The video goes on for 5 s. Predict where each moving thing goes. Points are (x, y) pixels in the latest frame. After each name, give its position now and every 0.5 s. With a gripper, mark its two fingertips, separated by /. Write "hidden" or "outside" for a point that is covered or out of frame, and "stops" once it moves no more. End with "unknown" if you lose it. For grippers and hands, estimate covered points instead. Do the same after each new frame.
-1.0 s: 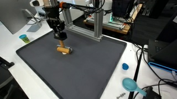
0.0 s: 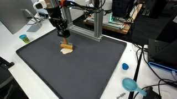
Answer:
wooden dough roller: (66, 41) (67, 38) (62, 35) (64, 42) (63, 45) (64, 44) (67, 42) (69, 37) (65, 21) (69, 12) (76, 11)
gripper: (60, 32)/(65, 33) (62, 31)/(66, 32) (57, 25)/(62, 26) (59, 34)/(64, 35) (58, 36)/(62, 38) (60, 34)/(64, 35) (62, 32)/(66, 34) (63, 30)/(67, 31) (58, 6)/(62, 6) outside outside

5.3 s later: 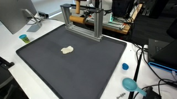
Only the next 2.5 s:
wooden dough roller: (78, 10) (82, 13) (84, 12) (86, 13) (88, 14) (89, 15)
gripper: outside (80, 0)/(84, 1) outside (84, 2)/(88, 3) (85, 3)/(90, 4) (83, 2)/(90, 3)

